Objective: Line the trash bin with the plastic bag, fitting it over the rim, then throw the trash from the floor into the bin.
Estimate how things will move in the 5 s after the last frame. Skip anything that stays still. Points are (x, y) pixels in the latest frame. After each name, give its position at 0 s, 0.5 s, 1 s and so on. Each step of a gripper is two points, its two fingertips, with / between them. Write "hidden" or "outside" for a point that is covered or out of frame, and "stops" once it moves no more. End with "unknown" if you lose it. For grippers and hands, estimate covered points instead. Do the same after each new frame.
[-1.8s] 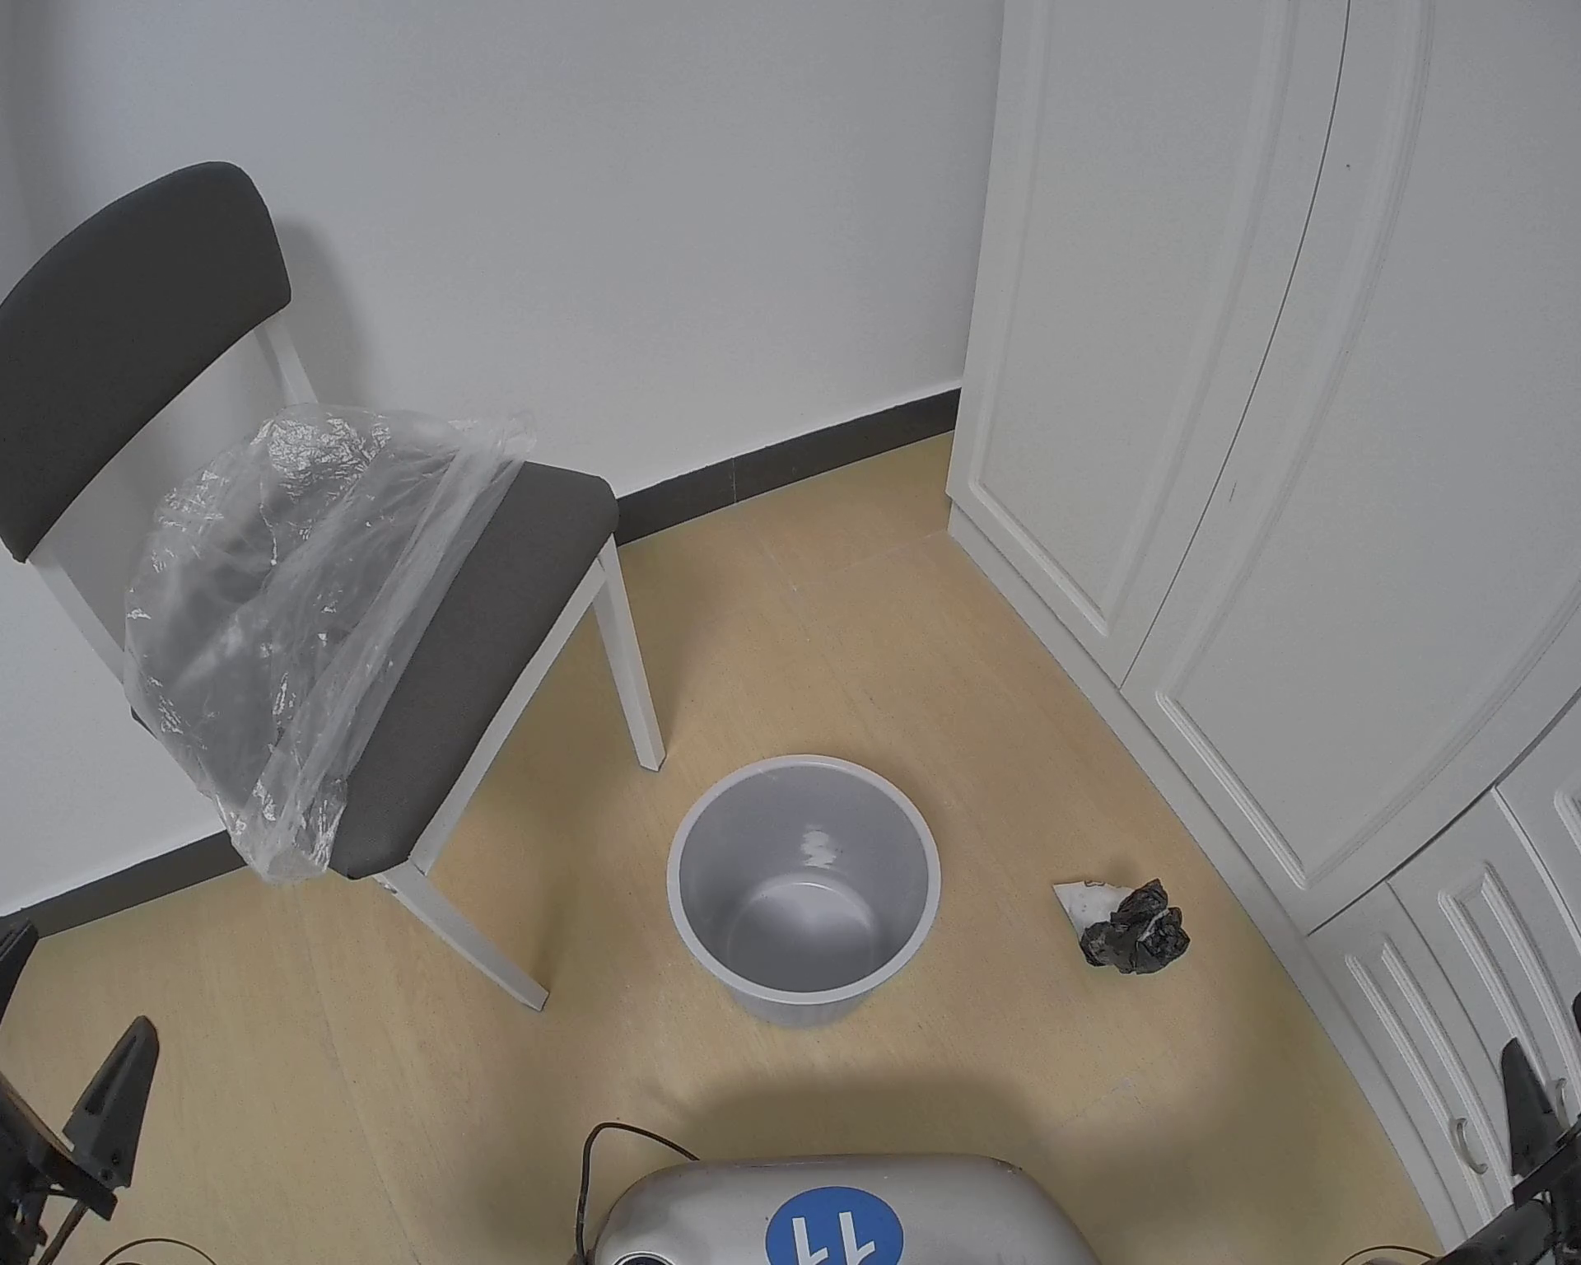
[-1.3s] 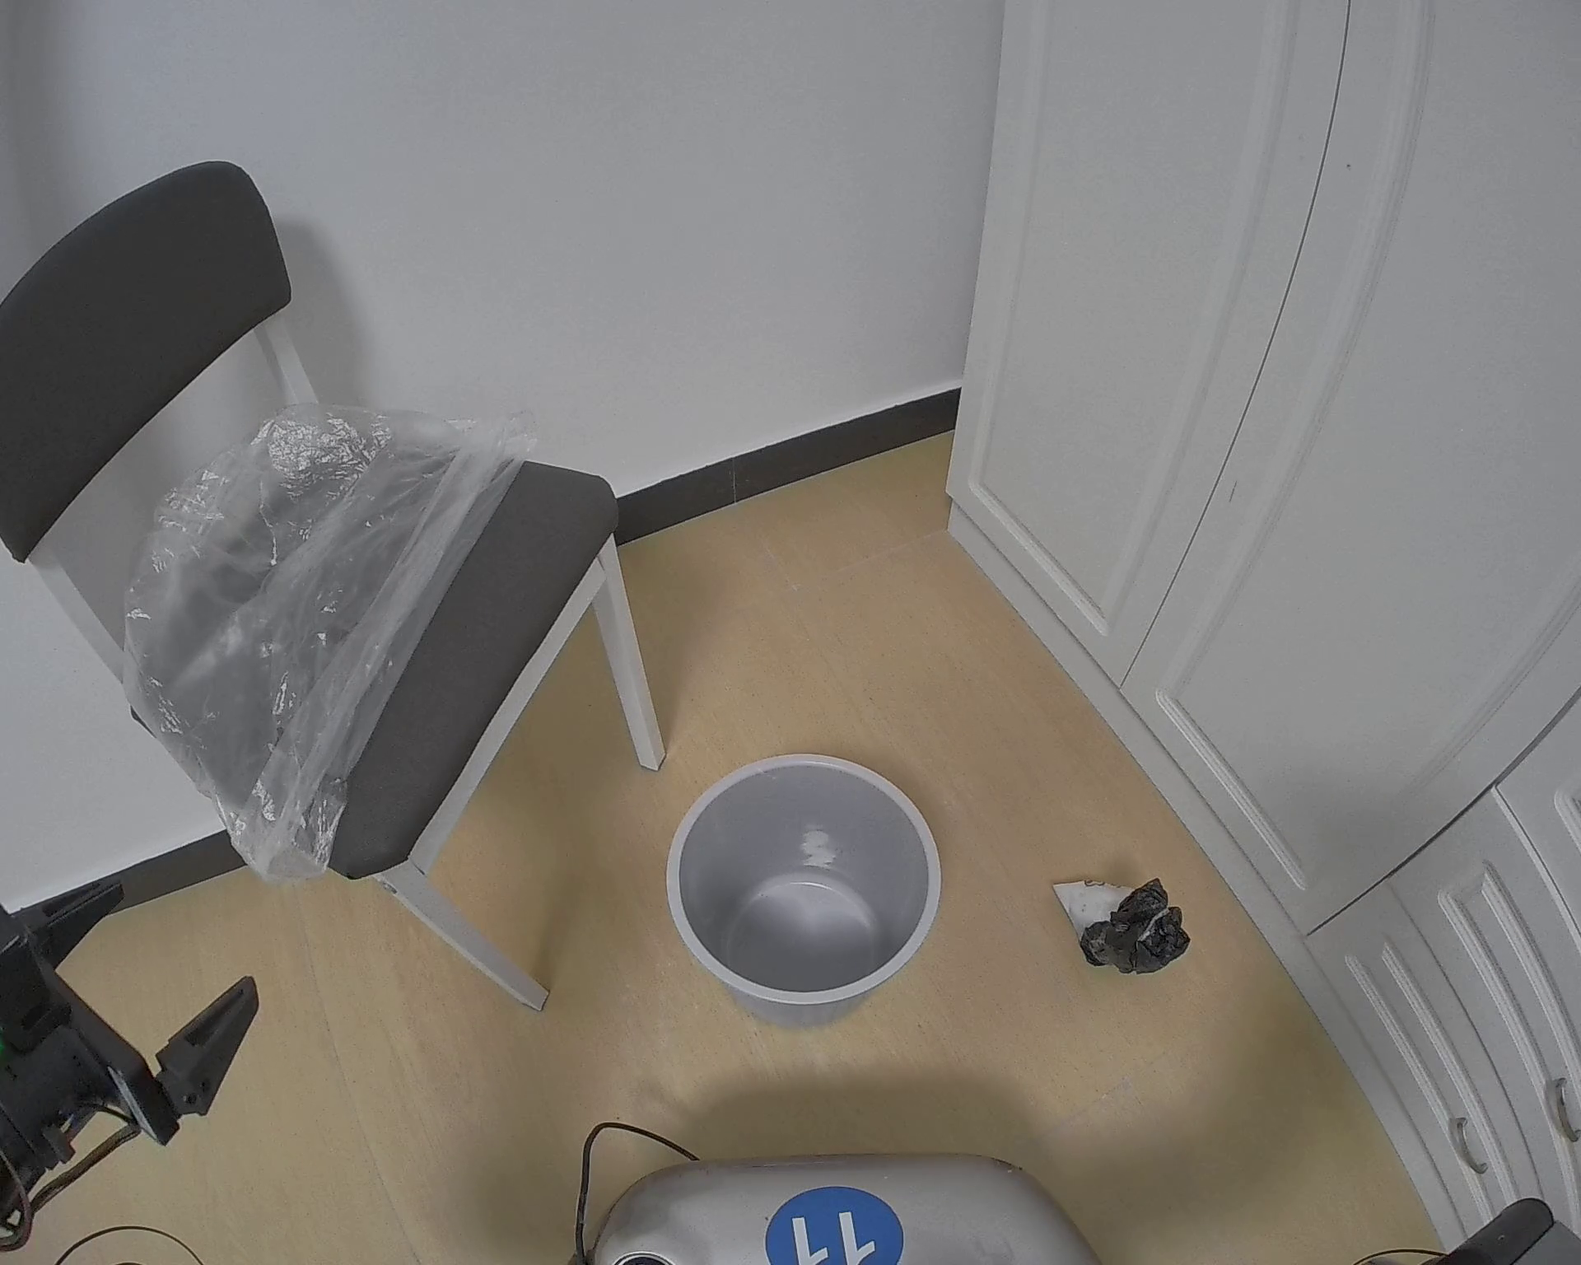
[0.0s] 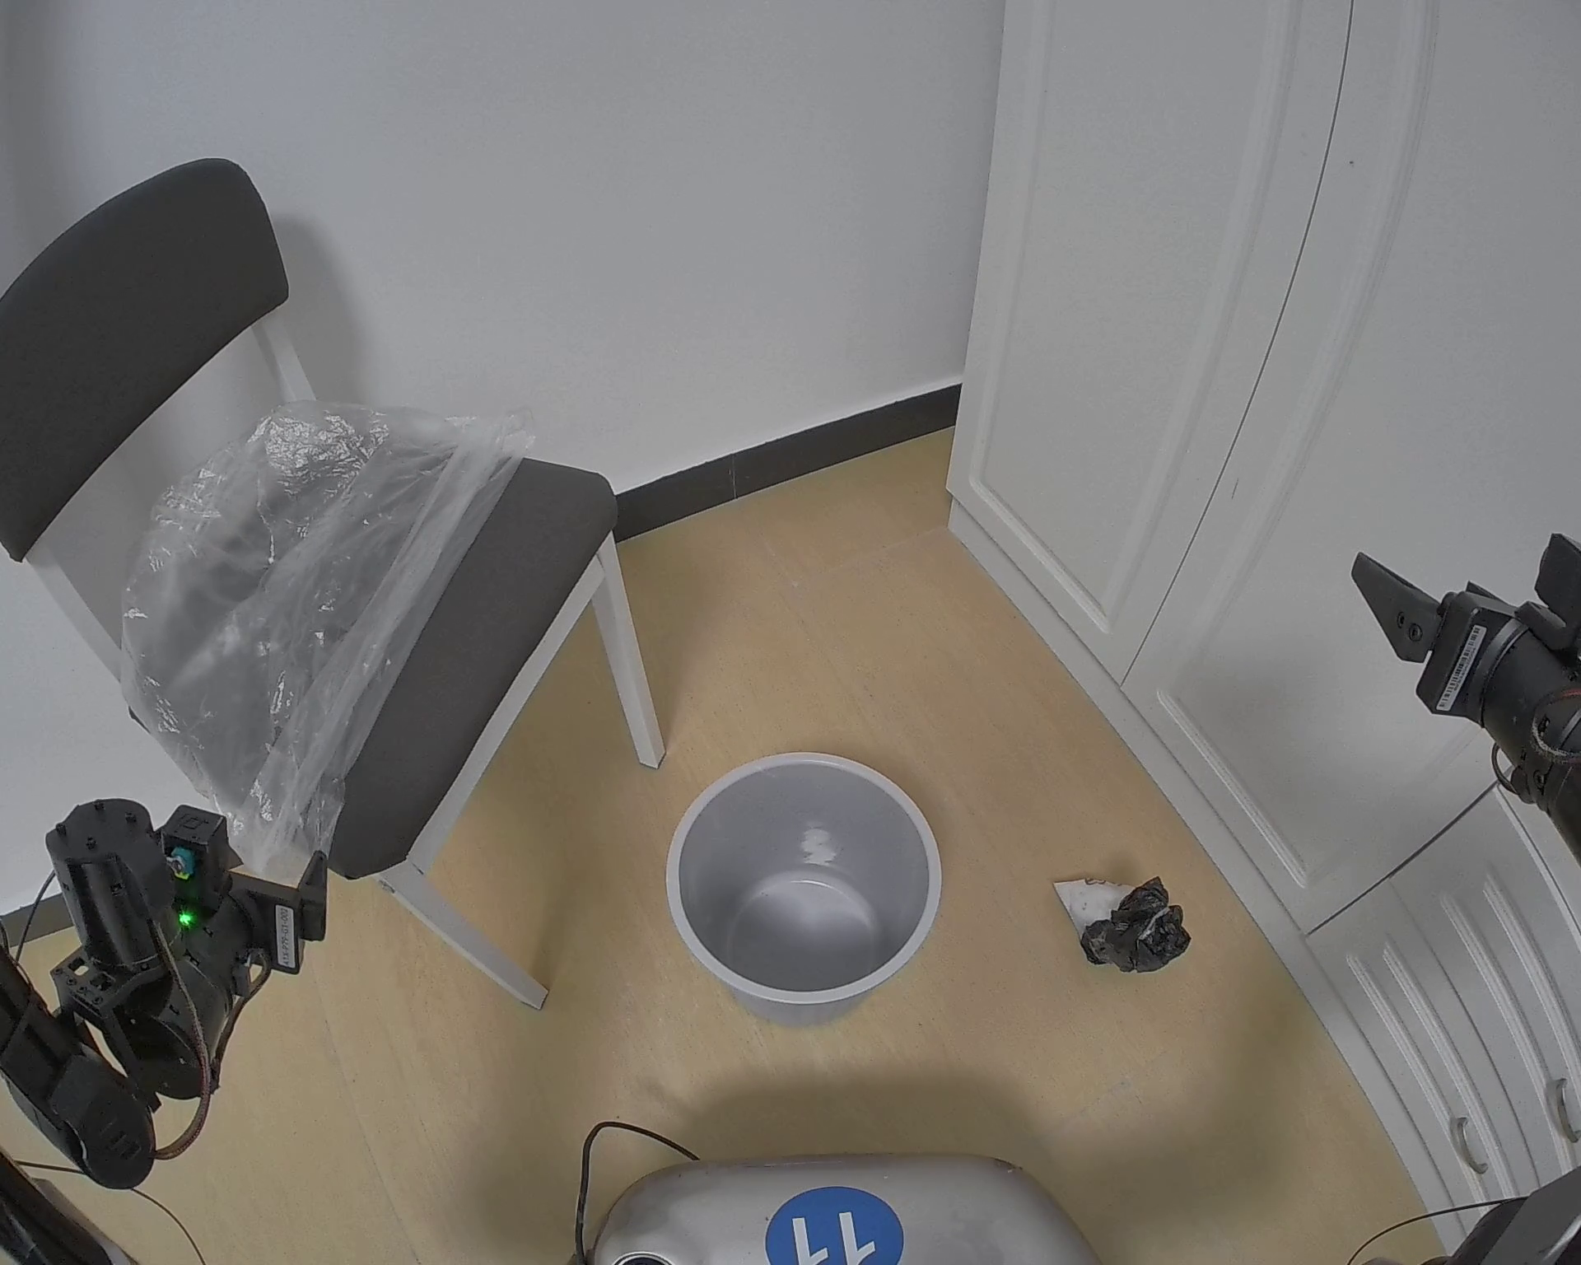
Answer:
clear plastic bag: (299, 608) (297, 602) (295, 595) (294, 591) (294, 591) (294, 590) (294, 589) (299, 586) (324, 578) (351, 582) (396, 620)
robot's left gripper: (189, 825)/(315, 858) (160, 823)/(280, 847) (115, 797)/(227, 813) (131, 815)/(243, 835) (136, 804)/(248, 821) (141, 807)/(253, 824) (190, 814)/(205, 816) (211, 771)/(218, 773) (274, 692)/(281, 692) (306, 596)/(315, 597) (320, 526)/(330, 528)
robot's right gripper: (1363, 562)/(1468, 590) (1359, 568)/(1464, 595) (1376, 554)/(1479, 585) (1376, 560)/(1479, 589) (1375, 560)/(1478, 590) (1372, 567)/(1476, 595) (1366, 579)/(1470, 603) (1321, 625)/(1432, 636) (1271, 657)/(1387, 659) (1215, 681)/(1338, 673) (1167, 725)/(1296, 703)

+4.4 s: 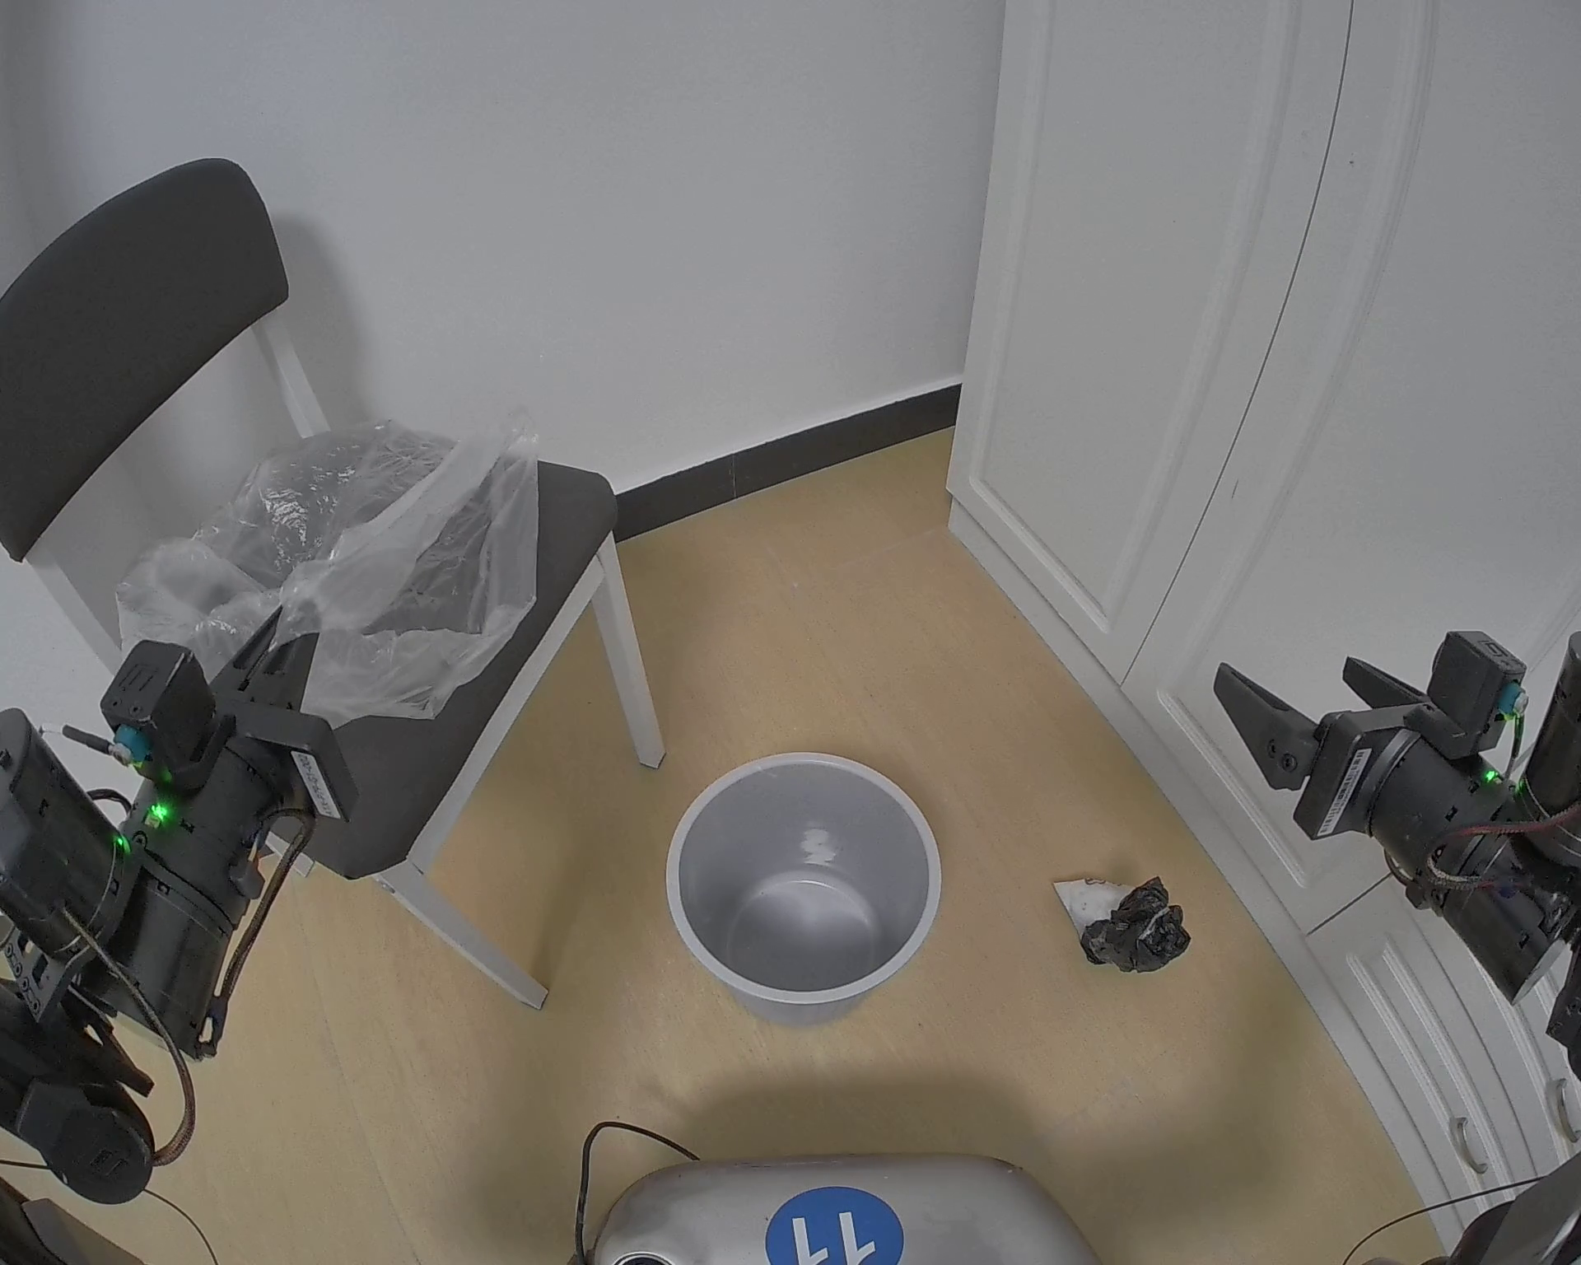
clear plastic bag: (346, 578) (373, 595) (489, 716) (628, 889) (701, 1010) (674, 1050) (627, 1038) (608, 998) (598, 951) stops
robot's left gripper: (301, 609)/(310, 611) (317, 545)/(327, 547) (389, 555)/(399, 560) (483, 793)/(493, 805) (476, 836)/(485, 850) (452, 811)/(461, 826) (422, 795)/(429, 810) (403, 791)/(410, 806) (375, 743)/(380, 757) (355, 719)/(359, 733) (350, 717)/(354, 731)
robot's right gripper: (1226, 673)/(1347, 667) (1172, 720)/(1300, 699) (1143, 741)/(1271, 721) (1132, 753)/(1259, 730) (1102, 884)/(1226, 829) (1060, 1073)/(1174, 961) (1030, 1138)/(1139, 1014) (993, 1006)/(1111, 944) (961, 976)/(1066, 937) (956, 1007)/(1050, 975) (956, 1016)/(1049, 983)

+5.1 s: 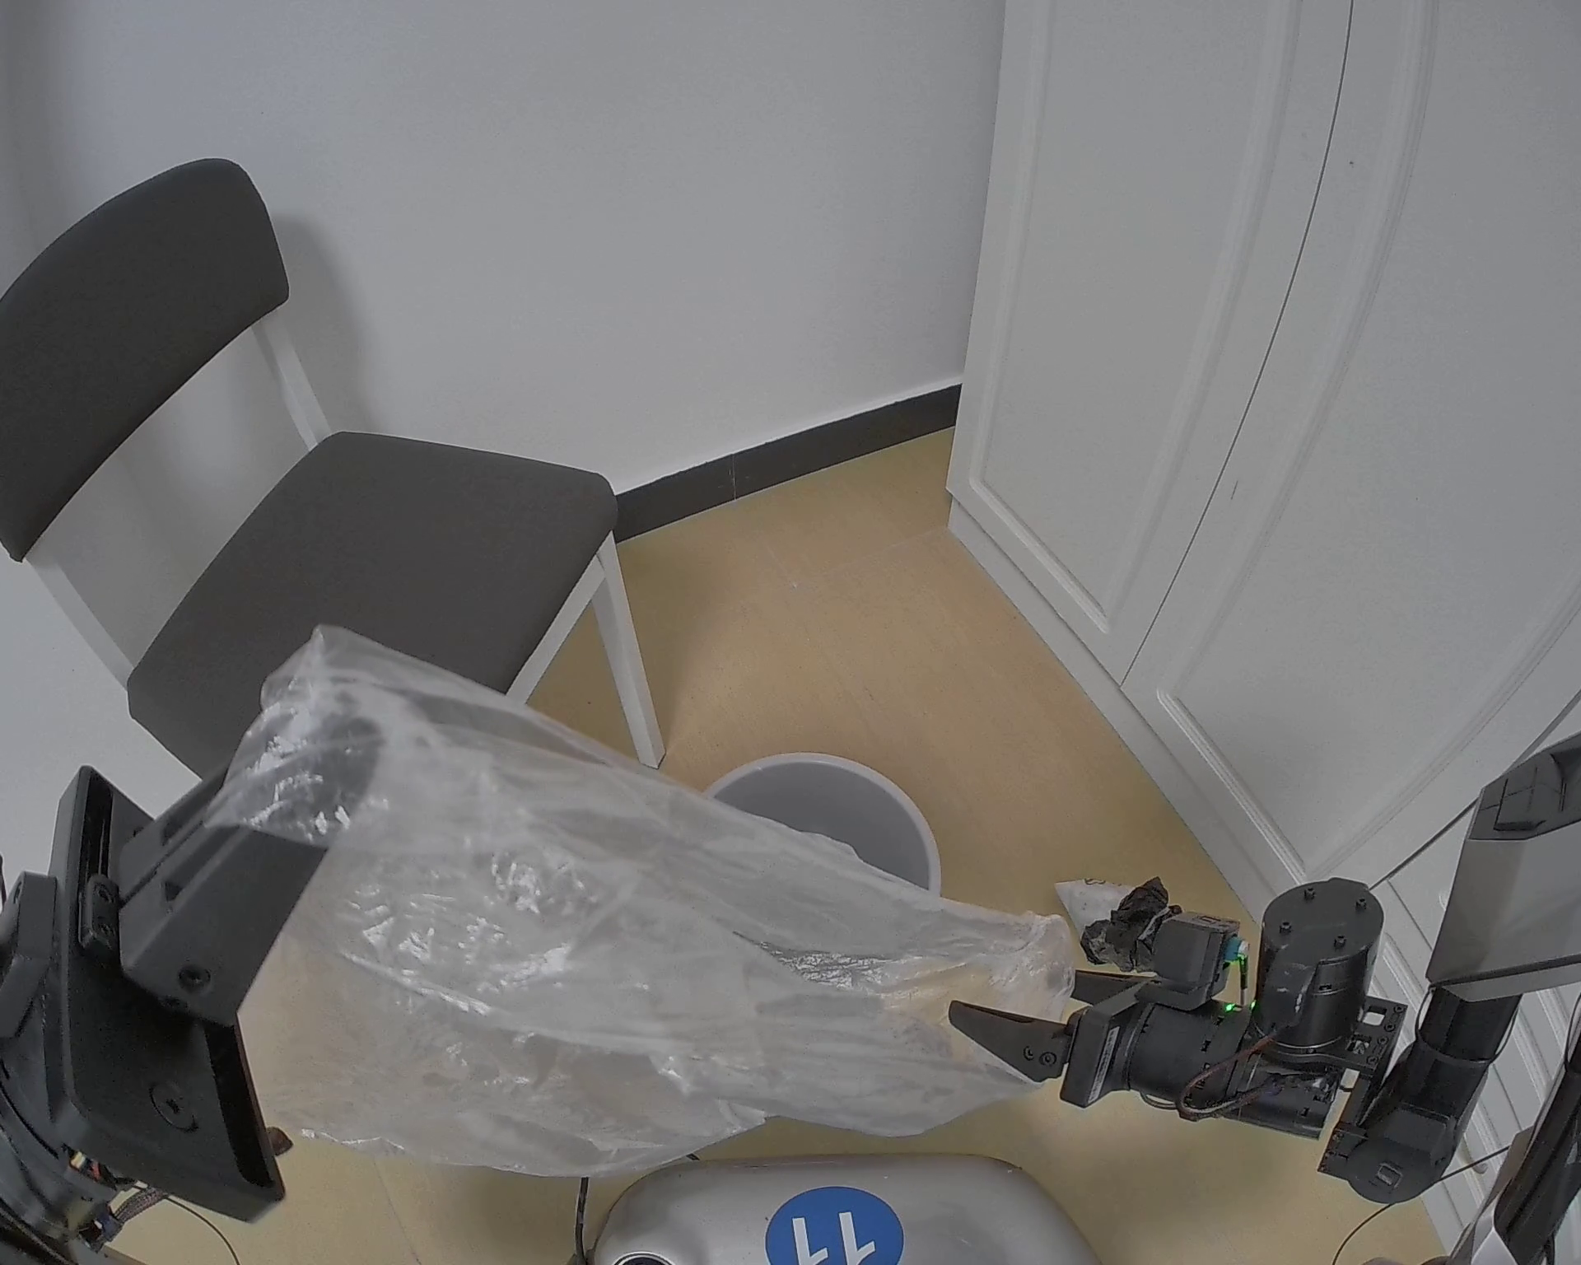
clear plastic bag: (600, 939) (605, 926) (692, 949) (824, 950) (913, 934) (912, 901) (885, 893) (872, 906) (853, 935) (858, 939) (877, 955)
robot's left gripper: (350, 718)/(354, 732) (352, 721)/(356, 735) (404, 781)/(411, 795) (487, 831)/(496, 843) (549, 1019)/(557, 1028) (420, 1002)/(427, 1010) (380, 951)/(388, 960) (372, 944)/(380, 953) (351, 933)/(359, 942) (370, 936)/(378, 944) (454, 960)/(462, 969)
robot's right gripper: (958, 1010)/(1052, 977) (1010, 974)/(1022, 970) (1054, 894)/(1059, 893) (1124, 832)/(1129, 831) (1249, 697)/(1254, 698) (1316, 703)/(1322, 702) (1329, 764)/(1335, 760) (1341, 803)/(1347, 799) (1336, 836)/(1342, 831) (1341, 832)/(1347, 827) (1284, 882)/(1290, 876)

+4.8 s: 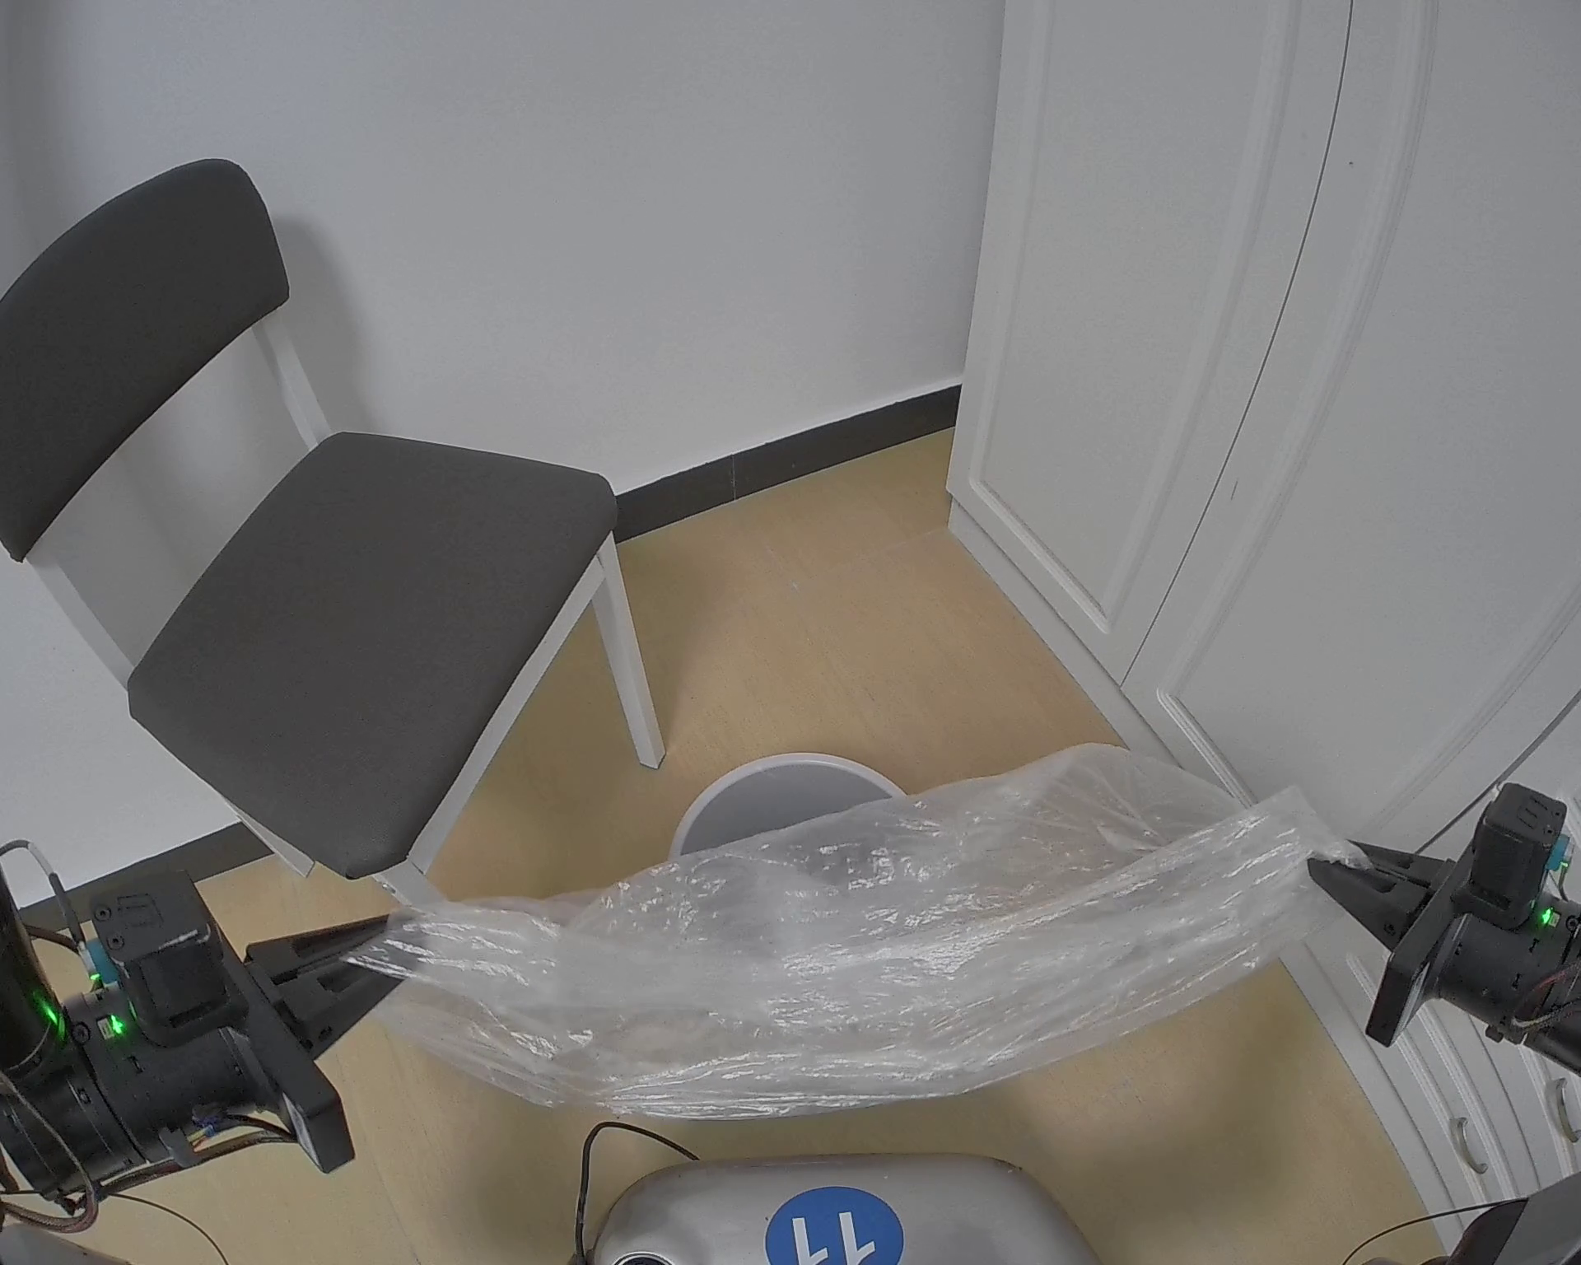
clear plastic bag: (870, 941) (889, 976) (904, 929) (853, 901) (867, 861) (897, 826) (900, 817) (897, 813) (898, 851) (884, 892) (835, 897)
robot's left gripper: (412, 929)/(420, 938) (528, 932)/(537, 940) (731, 853)/(741, 860) (809, 810)/(818, 816) (720, 753)/(728, 756) (561, 794)/(568, 799) (510, 757)/(518, 762) (474, 733)/(481, 738) (621, 773)/(628, 778) (742, 798)/(750, 802) (774, 773)/(782, 776)
robot's right gripper: (1315, 857)/(1320, 852) (1245, 875)/(1251, 870) (1136, 863)/(1142, 858) (1010, 785)/(1016, 783) (1075, 800)/(1081, 798) (1249, 749)/(1254, 746) (1298, 740)/(1303, 736) (1318, 737)/(1323, 733) (1250, 763)/(1255, 759) (1121, 800)/(1127, 796) (989, 802)/(995, 800)

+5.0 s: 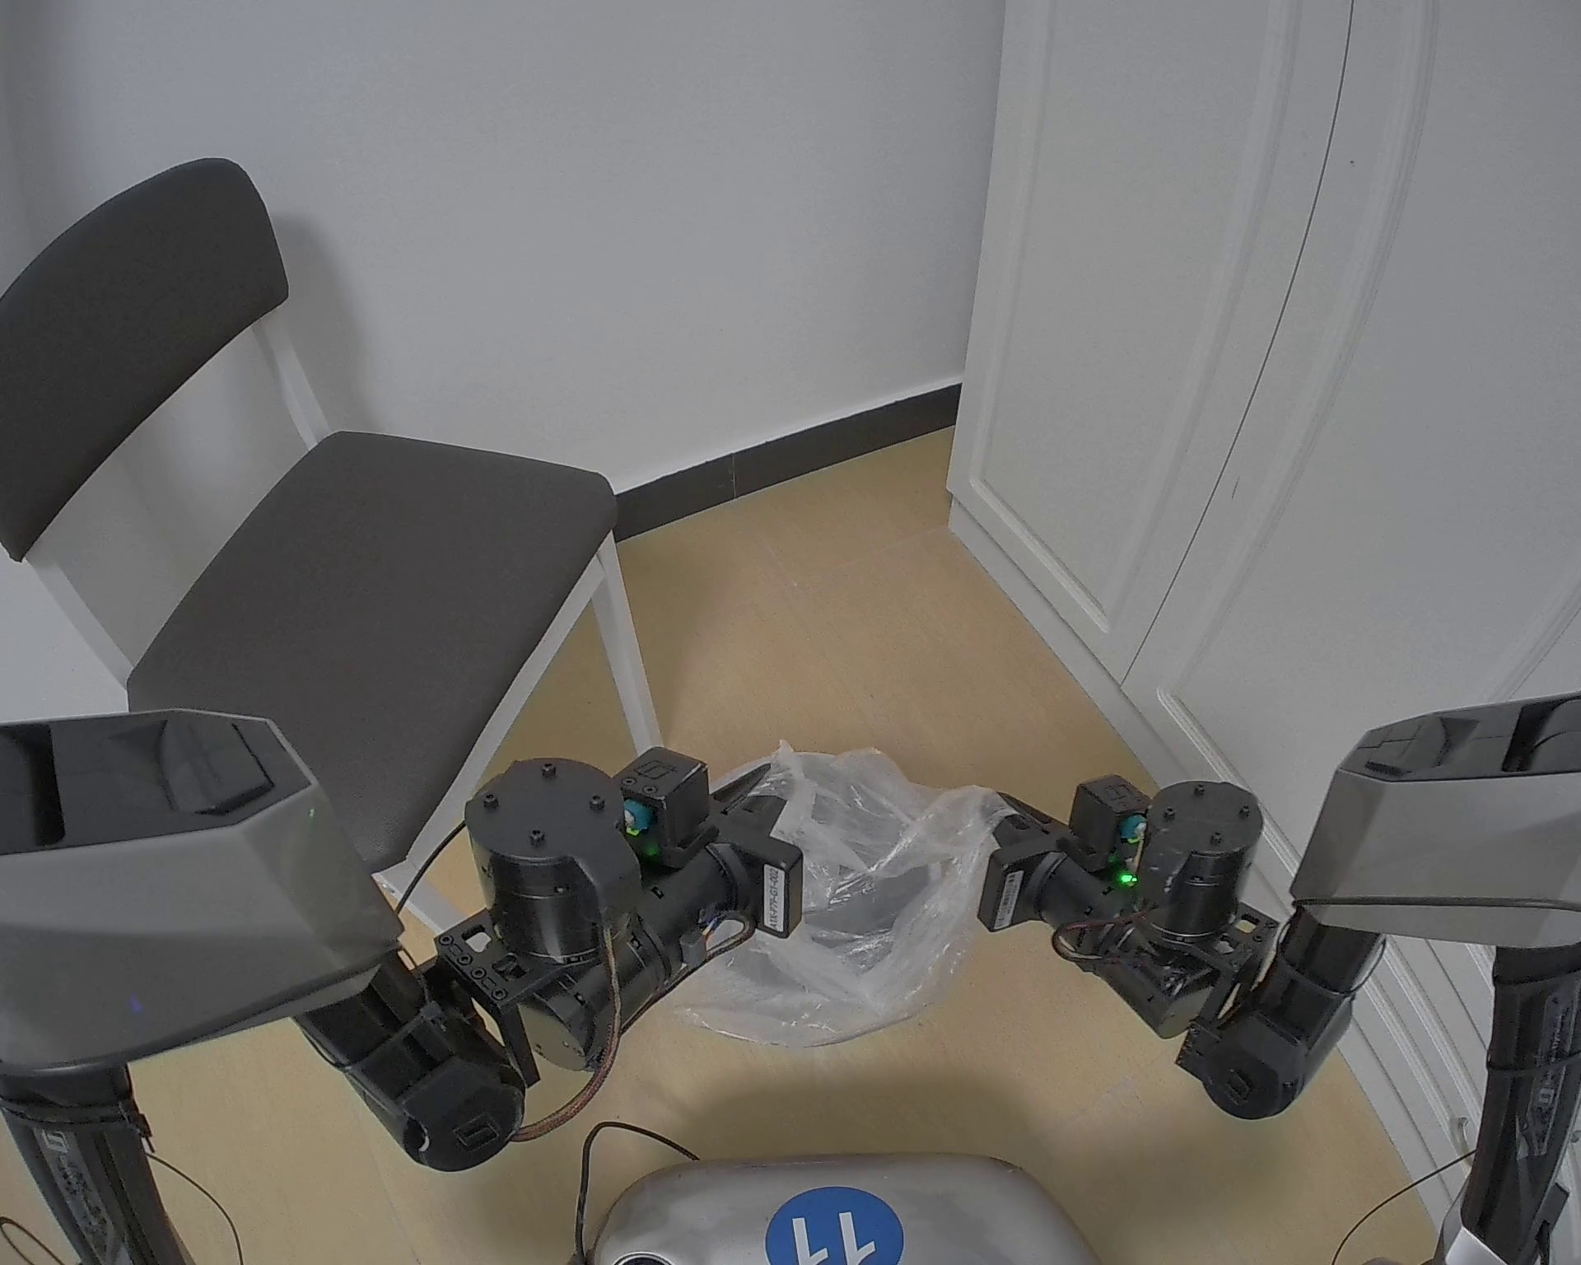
clear plastic bag: (835, 897) (847, 886) (860, 876) (872, 865) (868, 878) (858, 887) (830, 873) (832, 873) (839, 882) (834, 883) (817, 866)
robot's left gripper: (774, 773)/(782, 776) (807, 741)/(815, 742) (866, 706)/(873, 708) (846, 699)/(852, 699) (831, 714)/(837, 715) (784, 752)/(789, 752) (699, 747)/(704, 747) (743, 774)/(749, 774) (802, 725)/(808, 725) (786, 725)/(791, 725) (751, 684)/(756, 684)
robot's right gripper: (989, 802)/(995, 800) (945, 814)/(950, 814) (1025, 778)/(1030, 777) (1042, 798)/(1047, 796) (1029, 827)/(1034, 825) (999, 858)/(1004, 856) (957, 794)/(962, 793) (943, 820)/(948, 820) (984, 852)/(990, 850) (901, 949)/(907, 947) (887, 914)/(893, 913)

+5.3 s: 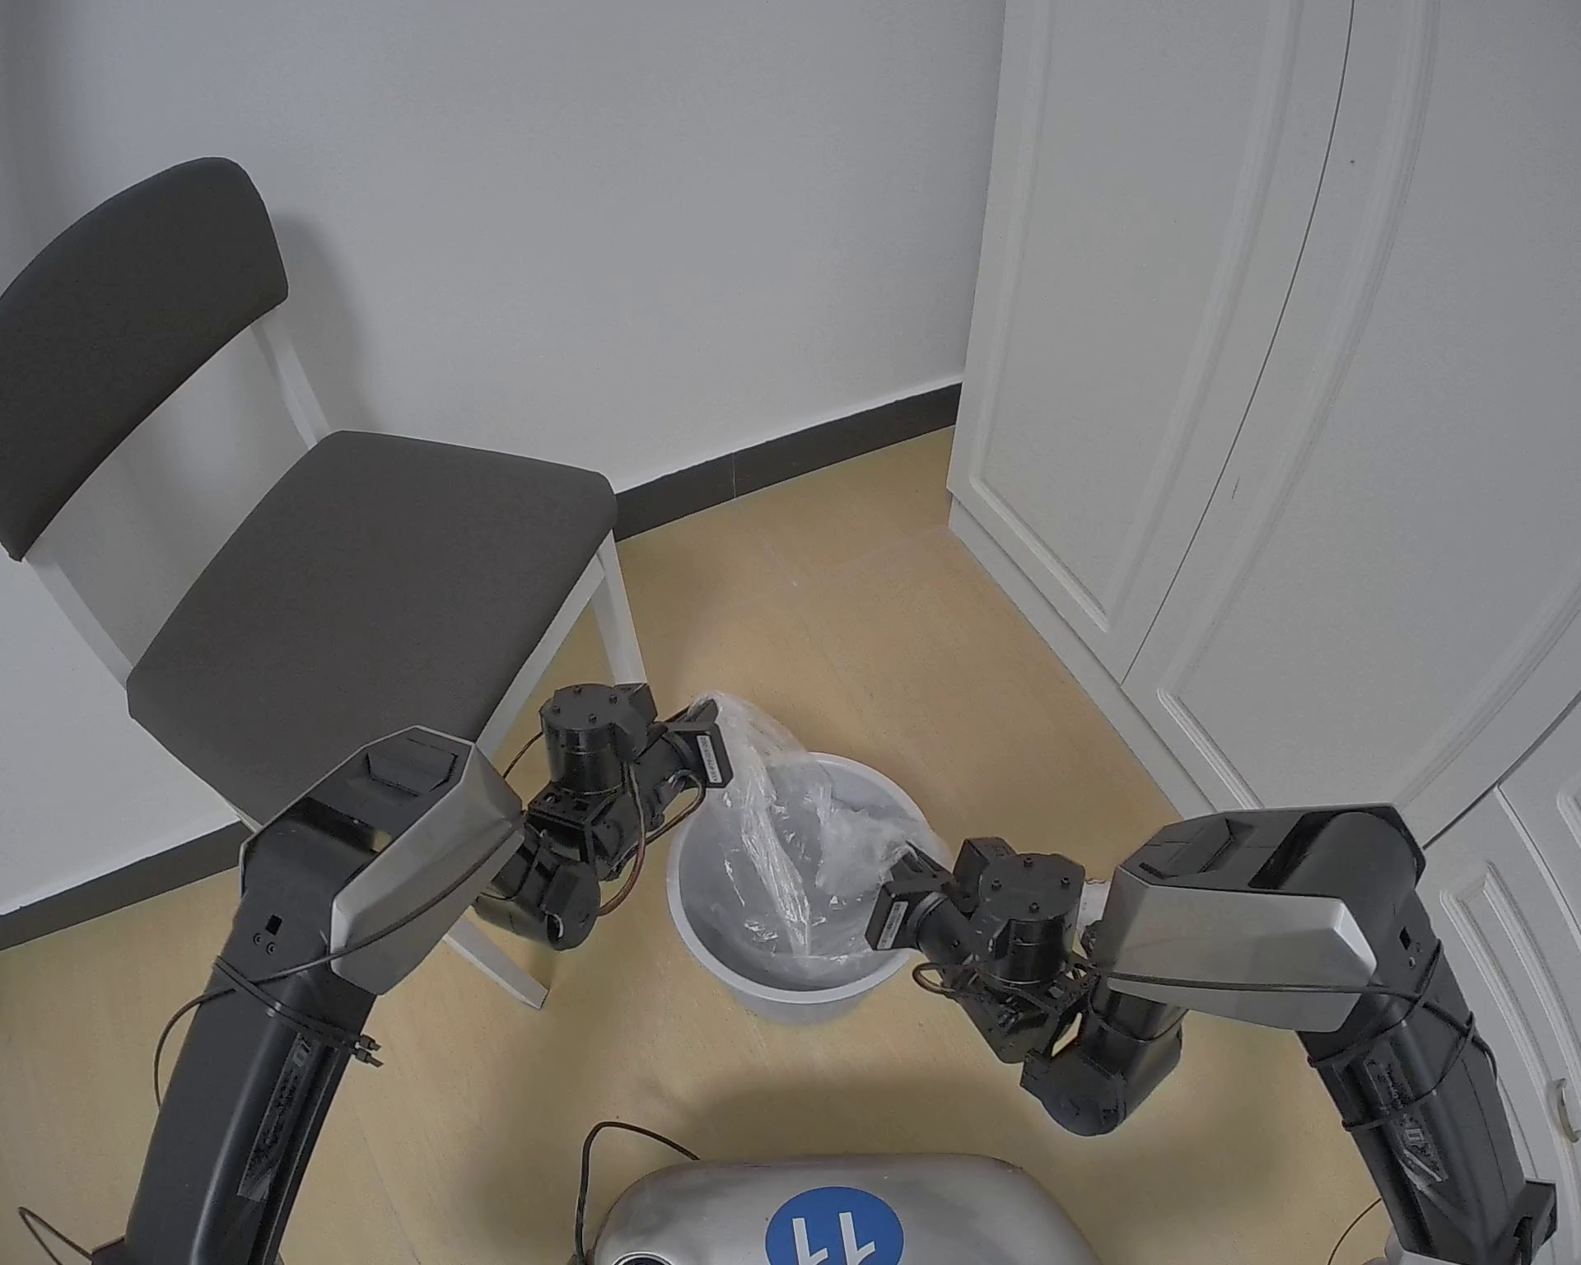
clear plastic bag: (798, 850) (771, 857) (768, 880) (801, 894) (811, 911) (814, 928) (809, 931) (800, 931) (792, 931) (785, 940) (781, 946)
robot's left gripper: (704, 707)/(709, 707) (629, 750)/(634, 750) (574, 828)/(580, 829) (540, 884)/(546, 885) (519, 933)/(524, 934) (528, 986)/(533, 989) (535, 1030)/(539, 1034) (533, 1011)/(538, 1014) (539, 991)/(545, 995) (535, 1002)/(541, 1005) (532, 1015)/(537, 1019)
robot's right gripper: (894, 847)/(899, 847) (860, 851)/(865, 851) (893, 909)/(899, 908) (1052, 890)/(1057, 888) (1092, 902)/(1097, 900) (1092, 951)/(1096, 948) (1081, 993)/(1085, 989) (1067, 959)/(1071, 955) (981, 922)/(984, 918) (961, 980)/(1012, 925) (956, 1015)/(1028, 917)

